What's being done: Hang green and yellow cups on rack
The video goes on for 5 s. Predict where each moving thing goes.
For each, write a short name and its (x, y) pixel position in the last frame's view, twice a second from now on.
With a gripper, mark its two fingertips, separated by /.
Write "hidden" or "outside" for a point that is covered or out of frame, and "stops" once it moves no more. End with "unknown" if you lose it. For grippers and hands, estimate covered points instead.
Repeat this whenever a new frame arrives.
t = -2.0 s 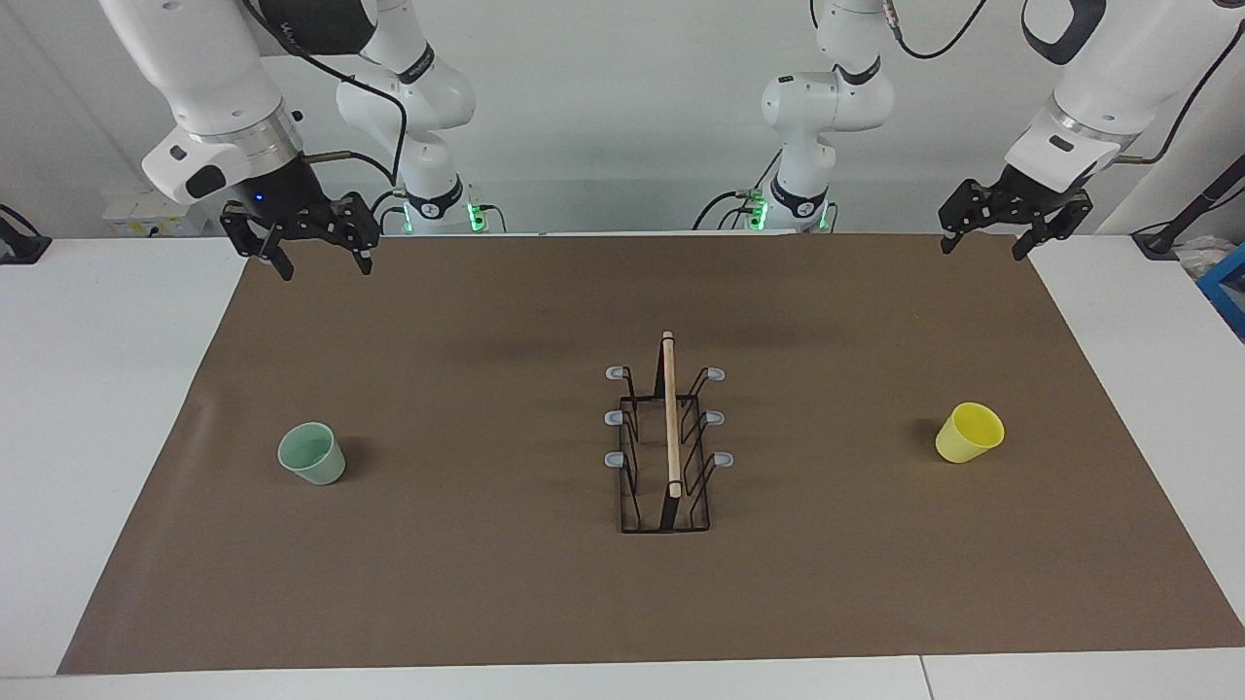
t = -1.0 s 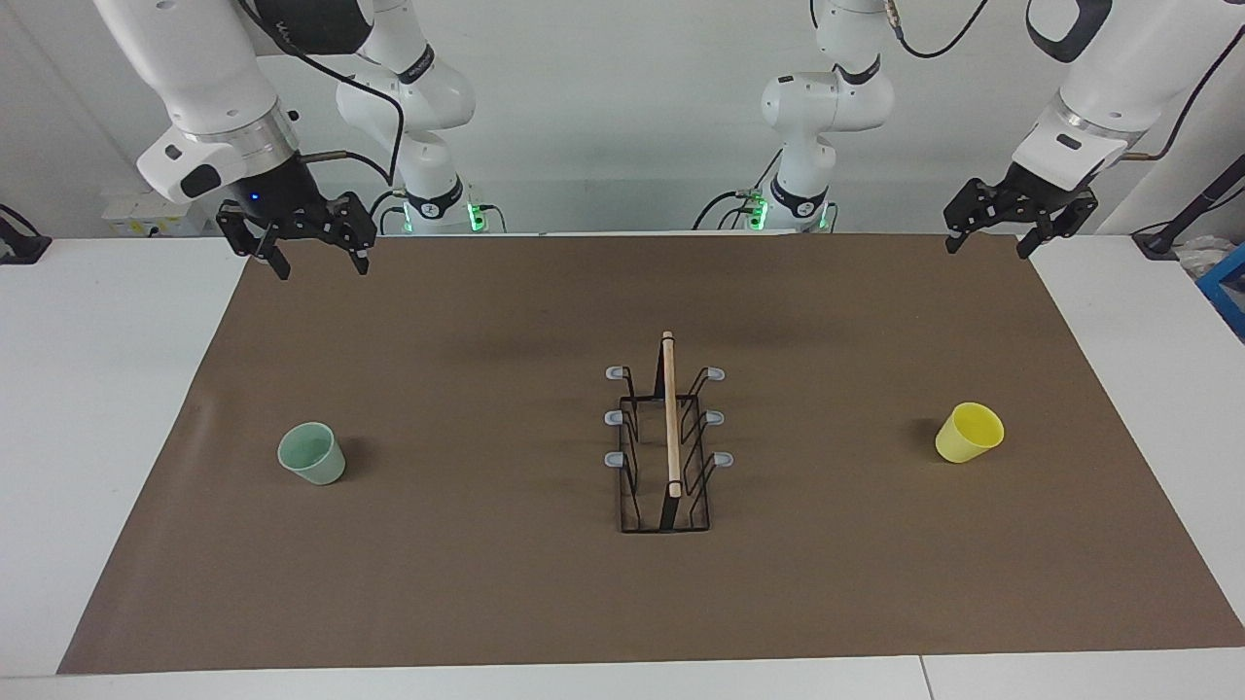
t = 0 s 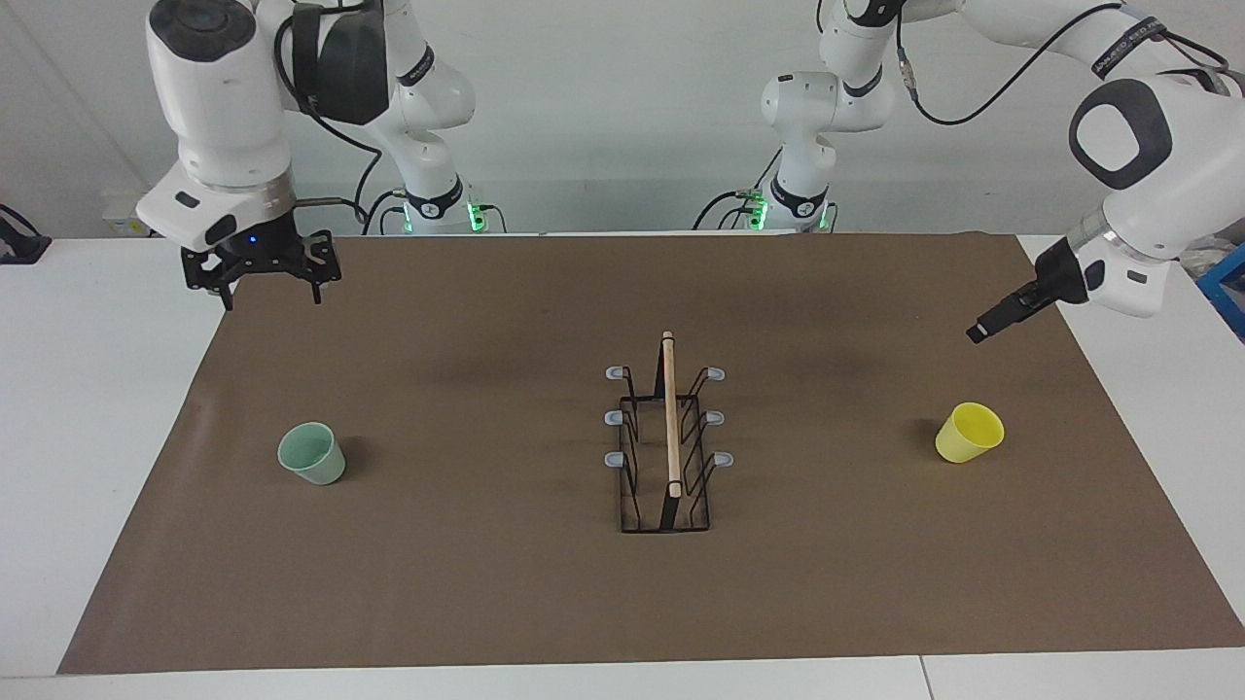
yellow cup: (969, 432) (969, 432) (969, 432) (969, 432) (969, 432) (966, 433) (960, 437) (956, 443) (953, 418) (932, 389) (861, 365)
robot's left gripper: (977, 337)/(1015, 314) (1002, 410)/(1001, 362) (1039, 459)/(1018, 407) (1047, 471)/(1016, 422) (1027, 448)/(993, 403) (986, 463)/(945, 421) (968, 472)/(930, 433) (962, 480)/(934, 449) (968, 456)/(951, 425) (938, 426)/(940, 397) (853, 396)/(878, 373)
robot's right gripper: (232, 305)/(313, 299) (216, 319)/(289, 294) (188, 343)/(221, 293) (250, 410)/(255, 355) (327, 456)/(317, 402) (348, 479)/(341, 428) (343, 481)/(342, 433) (352, 481)/(350, 435) (340, 486)/(336, 441) (311, 495)/(307, 449) (291, 502)/(286, 460)

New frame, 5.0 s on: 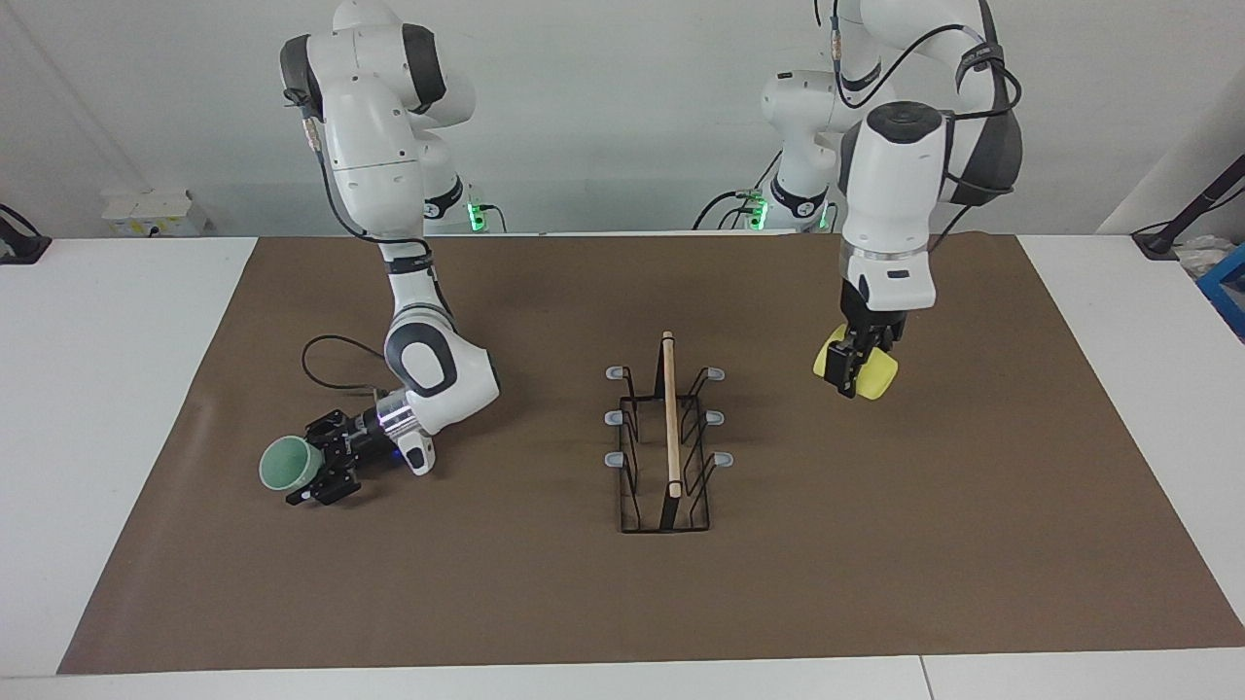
green cup: (292, 463) (282, 462) (325, 425) (357, 384) (398, 349) (444, 342) (467, 333) (525, 322) (571, 332) (603, 343) (619, 354)
yellow cup: (856, 364) (791, 369) (754, 365) (721, 366) (707, 389) stops
robot's left gripper: (847, 396)/(872, 373) (779, 396)/(811, 382) (745, 392)/(779, 382) (709, 386)/(743, 379) (703, 382)/(753, 372) (753, 402)/(801, 391) (787, 424)/(838, 409) (874, 385)/(938, 377) (940, 307)/(1010, 307) (943, 265)/(1014, 270) (952, 264)/(1021, 269)
robot's right gripper: (289, 501)/(286, 462) (278, 498)/(277, 465) (323, 461)/(335, 429) (348, 418)/(373, 389) (386, 382)/(419, 352) (442, 380)/(470, 345) (471, 372)/(495, 334) (530, 352)/(556, 316) (585, 361)/(612, 328) (614, 370)/(640, 337) (626, 383)/(651, 351)

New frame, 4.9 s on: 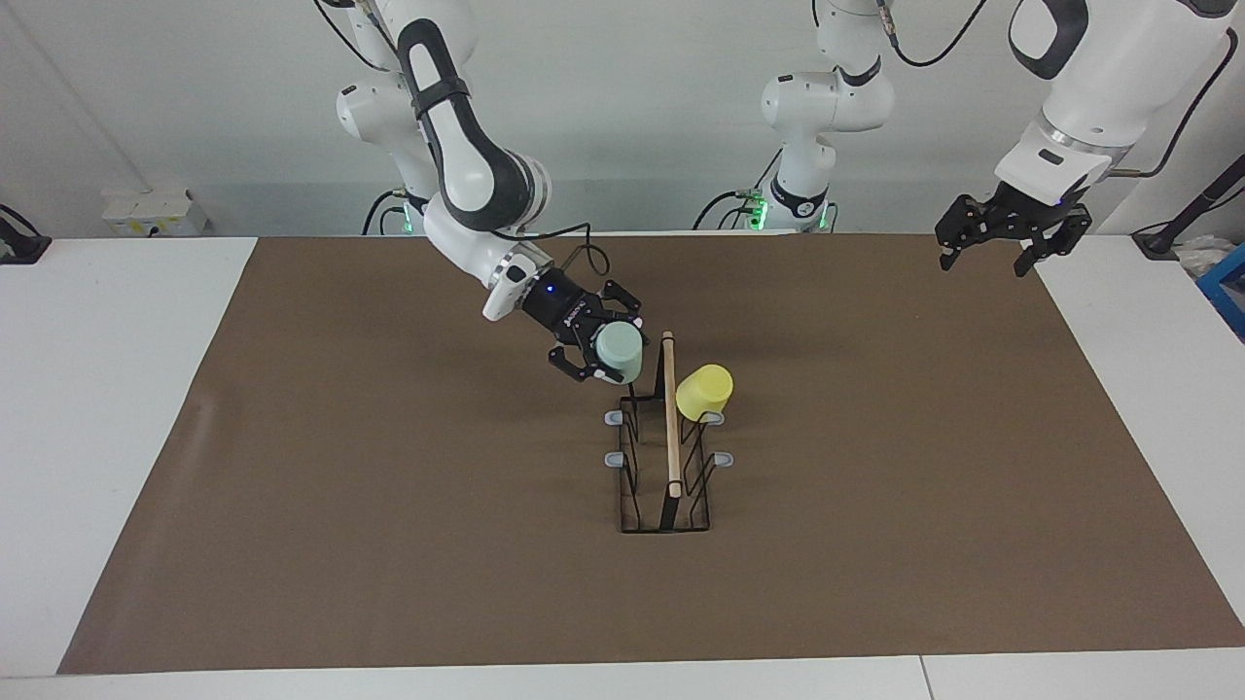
green cup: (619, 352) (619, 364) (624, 372) (625, 379) stops
robot's right gripper: (625, 380)/(650, 347) (624, 391)/(650, 360) (625, 397)/(651, 367) (633, 402)/(657, 372) (619, 407)/(656, 364) (604, 410)/(643, 371) (589, 391)/(632, 357) (558, 363)/(606, 336) (523, 334)/(574, 313) (495, 341)/(544, 327) (476, 348)/(525, 335)

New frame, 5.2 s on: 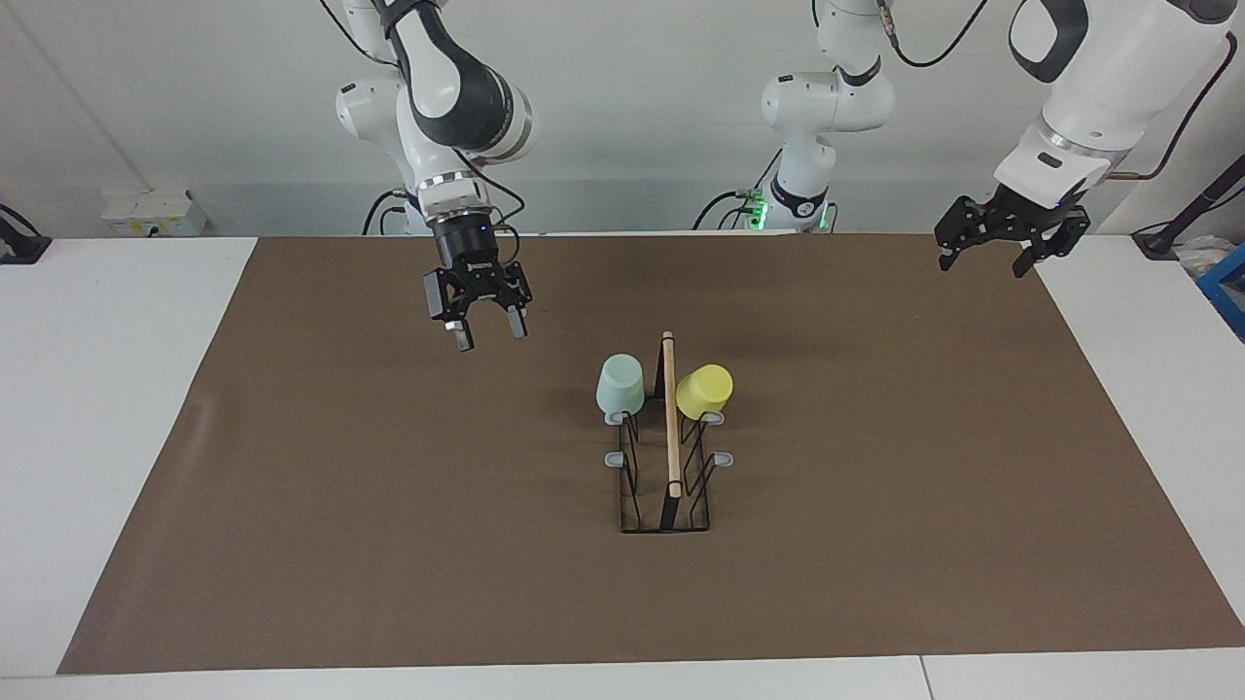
robot's right gripper: (471, 350)/(520, 339) (471, 352)/(518, 340) (474, 351)/(521, 340) (469, 351)/(515, 340) (467, 351)/(511, 342) (453, 354)/(500, 346) (452, 353)/(496, 347) (456, 349)/(500, 345) (474, 350)/(524, 341) (498, 352)/(546, 336) (496, 368)/(540, 335)

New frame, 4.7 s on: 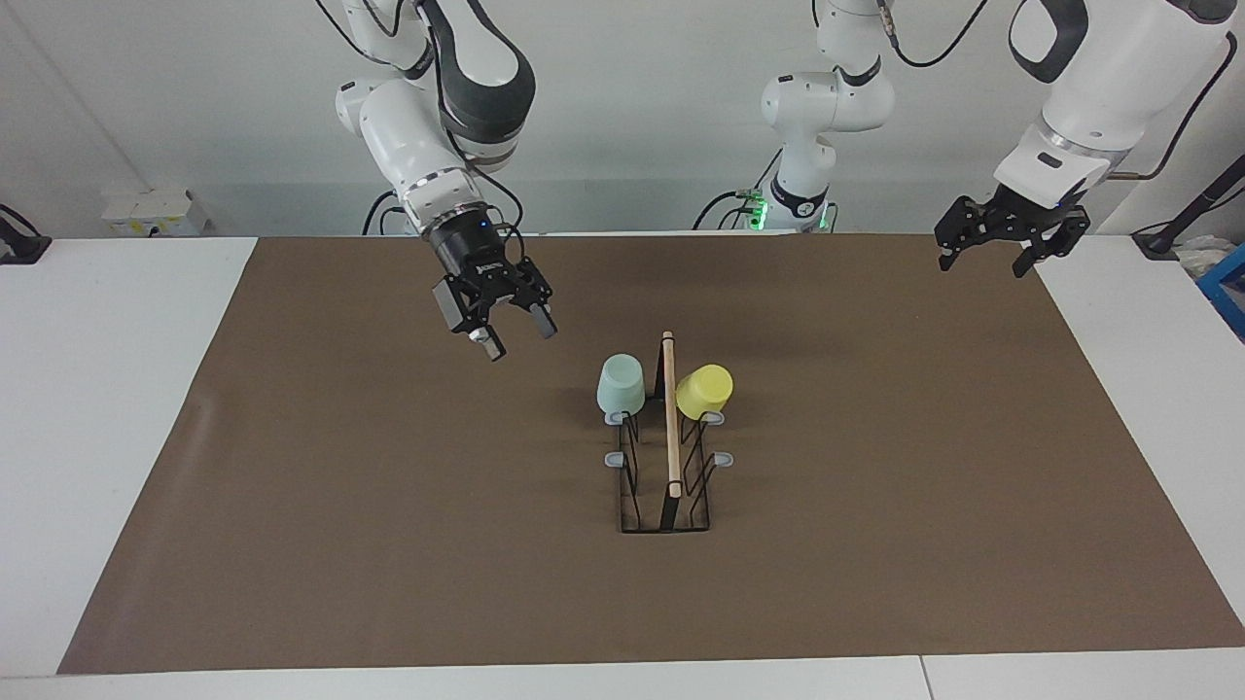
robot's right gripper: (502, 357)/(549, 337) (493, 368)/(536, 330) (450, 364)/(501, 318) (397, 346)/(448, 302) (361, 324)/(411, 285) (307, 322)/(360, 287) (282, 307)/(341, 283) (271, 311)/(336, 294) (290, 299)/(356, 282) stops

